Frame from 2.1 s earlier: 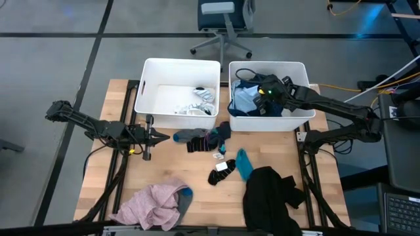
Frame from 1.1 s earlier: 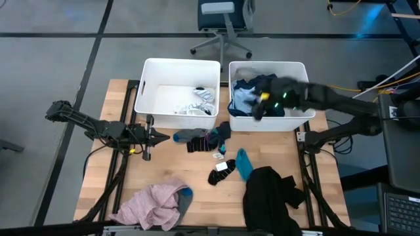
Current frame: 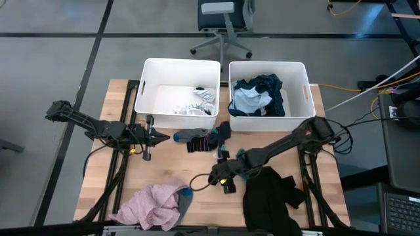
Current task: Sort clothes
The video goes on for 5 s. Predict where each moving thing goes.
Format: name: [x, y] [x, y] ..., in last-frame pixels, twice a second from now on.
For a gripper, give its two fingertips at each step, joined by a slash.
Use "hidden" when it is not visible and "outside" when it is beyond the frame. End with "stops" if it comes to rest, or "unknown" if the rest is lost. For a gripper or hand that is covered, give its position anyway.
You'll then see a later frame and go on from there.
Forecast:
black striped sock with tag: [222, 172] [221, 172] [220, 167] [219, 139] [218, 110] [221, 86] [235, 81] [242, 83] stops
robot's right gripper: [216, 181]/[215, 171] [217, 179]/[216, 174] [212, 176]/[212, 174] [197, 152]/[197, 152] [191, 110]/[191, 109] [227, 83]/[227, 82] [241, 73]/[241, 72] [242, 75]/[248, 70] [232, 99]/[238, 91] [209, 135]/[212, 124] [198, 157]/[200, 147]

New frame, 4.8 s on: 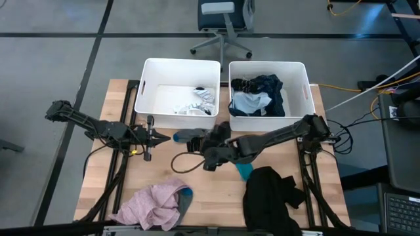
black striped sock: [201, 144] [201, 144] [200, 144] [198, 146] [198, 149] [195, 151] [209, 130] [233, 101] [247, 100] [242, 110] [241, 111]
robot's right gripper: [202, 148]/[205, 139] [197, 155]/[200, 146] [198, 149]/[203, 142] [201, 151]/[203, 147] [201, 151]/[201, 151] [199, 147]/[199, 147] [215, 127]/[215, 126] [242, 98]/[242, 98] [259, 94]/[261, 92] [250, 106]/[260, 97] [222, 131]/[229, 119]

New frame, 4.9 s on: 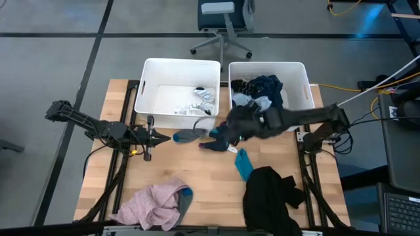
navy sock with purple toe: [215, 146] [215, 146] [215, 146] [214, 146] [213, 146] [211, 144] [219, 134] [245, 101] [257, 87] stops
robot's right gripper: [229, 124]/[237, 113] [212, 150]/[216, 138] [209, 157]/[213, 145] [211, 151]/[215, 142] [213, 147]/[213, 147] [212, 145]/[212, 144] [219, 134]/[219, 133] [249, 100]/[250, 99] [261, 86]/[262, 85] [259, 89]/[264, 85] [238, 100]/[246, 93]

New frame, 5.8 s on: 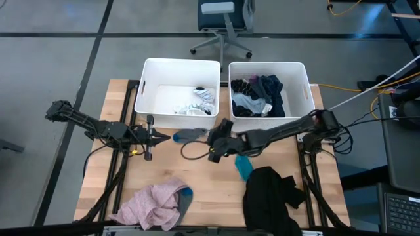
grey sock with blue toe: [190, 135] [190, 135] [190, 135] [188, 135] [199, 136] [209, 138] [228, 114] [247, 91] [248, 100] [250, 101] [252, 101]
robot's right gripper: [207, 140]/[211, 130] [199, 139]/[204, 130] [200, 137]/[205, 129] [200, 138]/[202, 135] [201, 139]/[202, 138] [211, 134]/[212, 133] [235, 110]/[236, 109] [257, 86]/[258, 86] [256, 93]/[260, 90] [251, 100]/[259, 94] [235, 117]/[242, 109]

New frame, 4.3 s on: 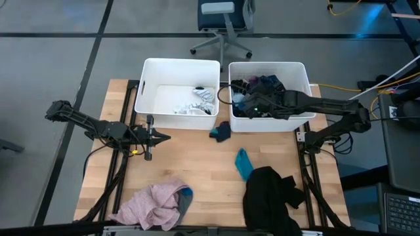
navy sock with teal toe: [221, 131] [221, 131] [221, 131] [221, 131] [221, 131] [217, 135] [212, 140] [208, 145] [211, 149] [227, 133] [244, 105]
robot's right gripper: [252, 97]/[260, 91] [241, 108]/[248, 101] [226, 131]/[232, 122] [213, 143]/[219, 135] [212, 140]/[217, 133] [216, 141]/[220, 137] [214, 141]/[214, 141] [206, 151]/[206, 151] [210, 149]/[210, 149] [230, 129]/[230, 129] [245, 101]/[246, 101]

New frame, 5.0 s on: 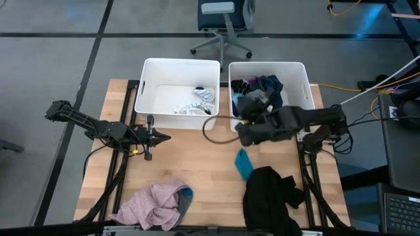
grey sock with blue toe: [182, 206] [182, 206] [182, 206] [182, 206] [182, 206] [182, 206] [182, 206] [184, 204] [191, 192] [201, 175] [213, 154]
robot's right gripper: [245, 101]/[246, 101] [251, 90]/[252, 88] [247, 101]/[256, 92] [221, 133]/[227, 121] [198, 182]/[197, 169] [189, 197]/[186, 185] [189, 195]/[187, 185] [188, 189]/[188, 188] [196, 179]/[196, 179] [209, 164]/[209, 164] [218, 149]/[218, 148]

